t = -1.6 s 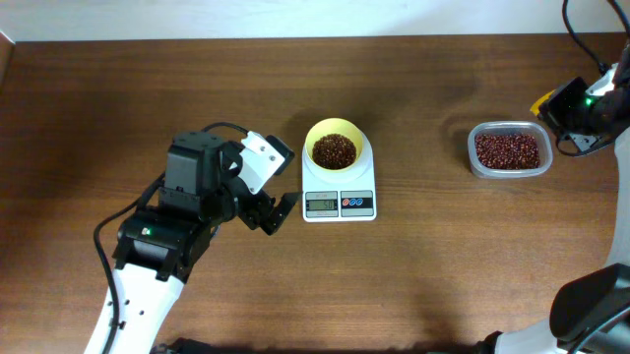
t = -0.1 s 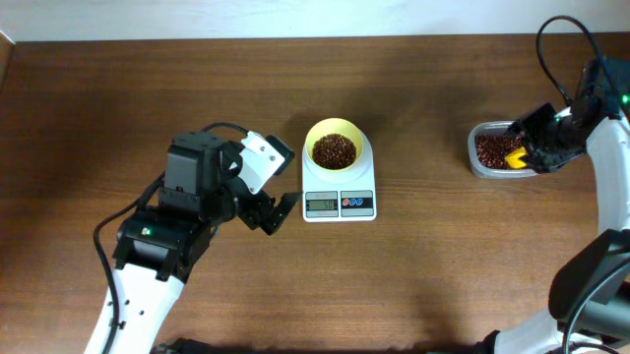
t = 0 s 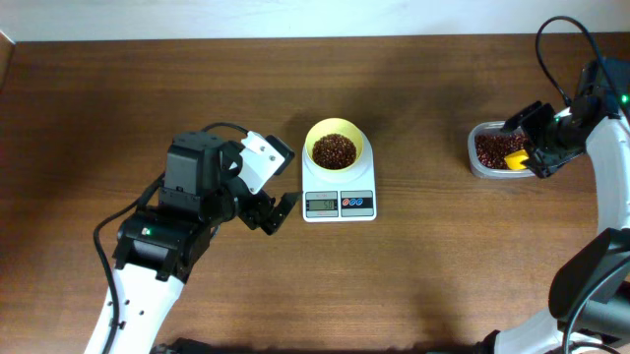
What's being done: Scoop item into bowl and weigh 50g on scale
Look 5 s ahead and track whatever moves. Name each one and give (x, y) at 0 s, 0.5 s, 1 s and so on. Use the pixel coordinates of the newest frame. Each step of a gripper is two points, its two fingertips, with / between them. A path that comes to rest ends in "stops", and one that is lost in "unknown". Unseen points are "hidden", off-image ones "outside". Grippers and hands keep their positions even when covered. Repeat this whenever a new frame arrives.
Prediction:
robot's right gripper: (504, 131)/(522, 160) (483, 124)/(511, 163) (483, 141)/(516, 177) (491, 158)/(537, 178) (480, 173)/(527, 190) (487, 180)/(537, 192) (498, 166)/(549, 166) stops

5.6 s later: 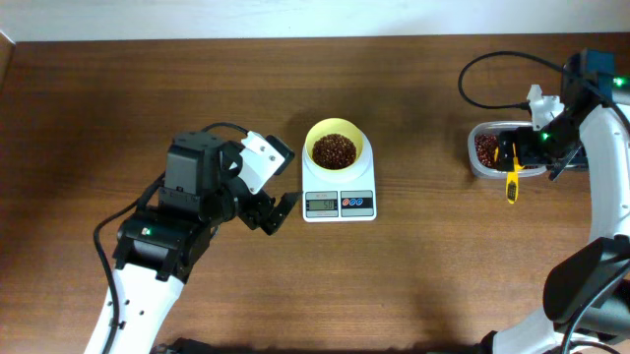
robot's left gripper: (260, 157)/(299, 194) (260, 157)/(299, 194) (260, 157)/(299, 194) (260, 159)/(299, 196) (263, 179)/(309, 201) (293, 209)/(341, 210) (287, 217)/(335, 213) (297, 207)/(345, 207) (296, 207)/(344, 207) (277, 177)/(327, 190) (199, 178)/(250, 188)

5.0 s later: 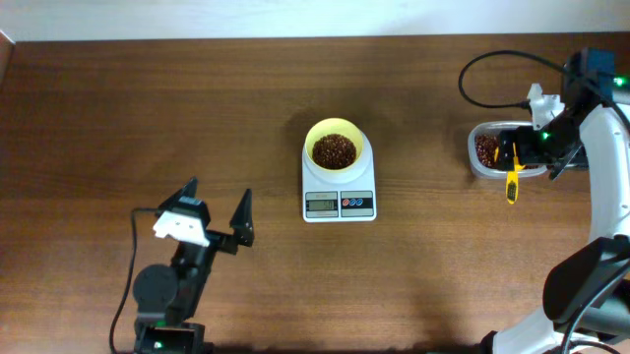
robot's left gripper: (199, 178)/(250, 188) (180, 212)/(231, 216) stops
robot's right gripper: (499, 165)/(550, 165) (499, 165)/(550, 165) (499, 165)/(550, 165) (499, 165)/(550, 165) (498, 145)/(549, 144) (471, 128)/(524, 117) (465, 178)/(521, 169) (459, 209)/(513, 203) (458, 214)/(511, 210) stops

